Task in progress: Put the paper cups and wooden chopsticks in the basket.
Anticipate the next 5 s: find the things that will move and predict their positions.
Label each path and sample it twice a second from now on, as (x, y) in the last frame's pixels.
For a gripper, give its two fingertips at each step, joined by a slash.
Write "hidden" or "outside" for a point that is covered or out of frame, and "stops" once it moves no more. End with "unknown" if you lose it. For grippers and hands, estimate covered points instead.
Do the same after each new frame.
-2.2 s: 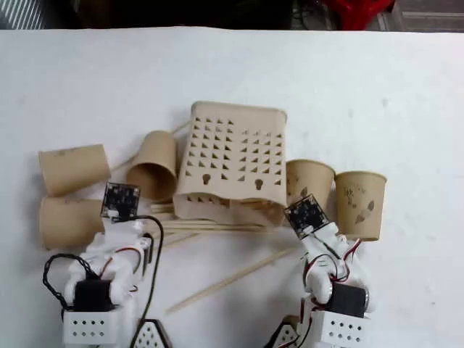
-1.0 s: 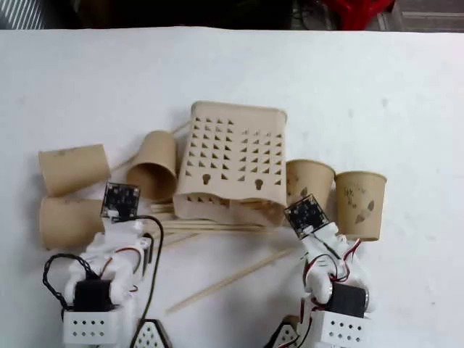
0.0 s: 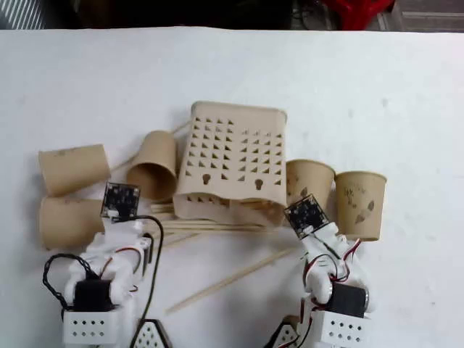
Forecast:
beige plastic basket: (232, 164) (232, 164) (232, 164) (232, 163) (231, 162) (231, 163) (231, 164) (231, 165) (219, 131) (229, 109) (240, 105)
brown paper cup: (360, 204) (360, 204) (360, 204) (360, 204) (360, 204) (362, 205) (365, 205) (368, 206) (382, 209) (398, 214) (396, 213)
brown paper cup: (307, 193) (307, 193) (312, 194) (312, 194) (312, 194) (313, 195) (317, 196) (321, 198) stops
brown paper cup: (154, 166) (154, 166) (154, 166) (154, 166) (154, 166) (150, 167) (141, 168) (133, 170) stops
right gripper: (314, 229)/(320, 225) (316, 226)/(328, 220) (318, 212)/(337, 196) (289, 204)/(313, 180) (268, 197)/(296, 165) (261, 189)/(283, 156) (258, 173)/(273, 151) (255, 157)/(262, 146) (246, 129)/(253, 124) (253, 115)/(262, 110) (261, 113)/(273, 107)

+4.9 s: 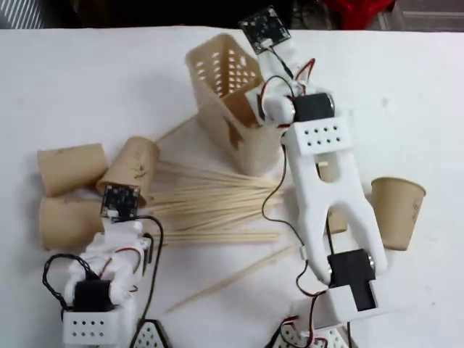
brown paper cup: (396, 213) (396, 213) (395, 213) (394, 213) (393, 214) (391, 212) (390, 203) (391, 137) (338, 101) (271, 75) (258, 81)
right gripper: (261, 113)/(270, 108) (284, 108)/(304, 100) (355, 123)/(377, 120) (408, 165)/(429, 171) (407, 184)/(428, 189) (402, 187)/(420, 191) (404, 190)/(413, 194) (405, 144)/(412, 147) (355, 115)/(362, 117) (292, 93)/(299, 93) (283, 93)/(293, 93)

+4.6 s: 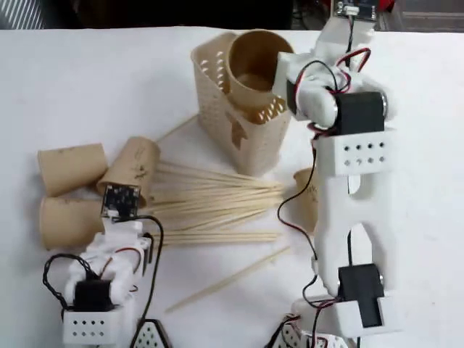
brown paper cup: (258, 70) (258, 83) (259, 96) (259, 104) stops
brown paper cup: (321, 199) (321, 199) (321, 199) (321, 199) (321, 200) (321, 200) (327, 178) (335, 141) (304, 99) (247, 72) (253, 71)
right gripper: (279, 88)/(286, 88) (284, 94)/(295, 94) (289, 100)/(303, 100) (294, 112)/(311, 114) (301, 134)/(319, 138) (307, 156)/(327, 163) (322, 151)/(339, 157) (343, 128)/(353, 132) (321, 100)/(327, 100) (266, 80)/(273, 78) (272, 79)/(278, 77)

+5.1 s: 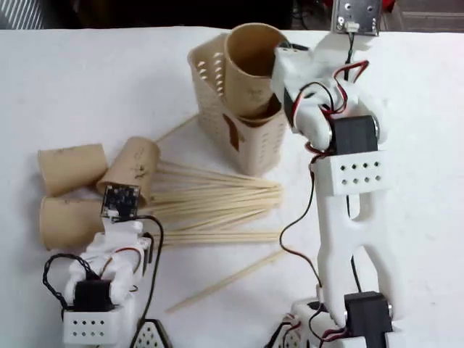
brown paper cup: (254, 70) (270, 75) (264, 89) (260, 97) stops
left gripper: (120, 226)/(128, 227) (120, 226)/(128, 227) (120, 226)/(128, 227) (120, 226)/(128, 227) (120, 226)/(128, 227) (120, 226)/(128, 227) (120, 226)/(128, 227) (89, 223)/(98, 218) (58, 220)/(69, 209) (46, 219)/(58, 206) (60, 223)/(74, 213)
right gripper: (273, 78)/(280, 76) (286, 87)/(293, 86) (283, 92)/(292, 91) (289, 102)/(299, 100) (302, 178)/(314, 174) (305, 213)/(315, 210) (305, 236)/(314, 232) stops

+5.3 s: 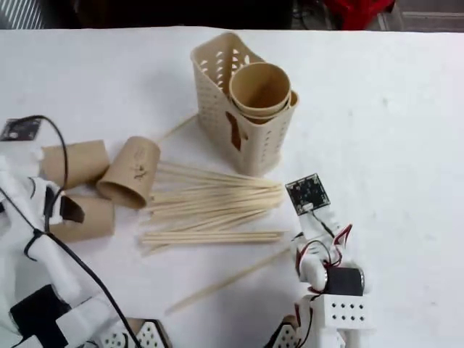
brown paper cup: (130, 173) (130, 171) (132, 169) (141, 165) (142, 156) (141, 155) (141, 155) hidden (141, 155) stops
brown paper cup: (77, 219) (100, 212) (116, 205) (123, 201) (110, 192) hidden (140, 72) (234, 82) (243, 85) (244, 81) (250, 80)
left gripper: (69, 225)/(83, 217) (93, 219)/(109, 214) (116, 210)/(137, 205) (130, 202)/(158, 194) (122, 189)/(135, 189) (77, 146)/(84, 147) (139, 89)/(146, 91) (229, 97)/(236, 102) (235, 98)/(242, 102) (236, 93)/(242, 97) (245, 87)/(252, 92)

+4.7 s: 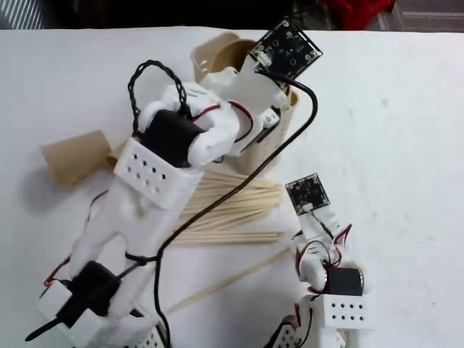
brown paper cup: (247, 80) (252, 80) (261, 84) (257, 88) (260, 90) (260, 94) stops
left gripper: (239, 91)/(245, 96) (249, 85)/(256, 89) (257, 75)/(265, 81) (244, 75)/(254, 82) (243, 82)/(252, 88) (182, 69)/(192, 73) (88, 108)/(103, 109) (71, 131)/(90, 132) (73, 146)/(96, 147) (76, 158)/(99, 158) (78, 156)/(97, 156)

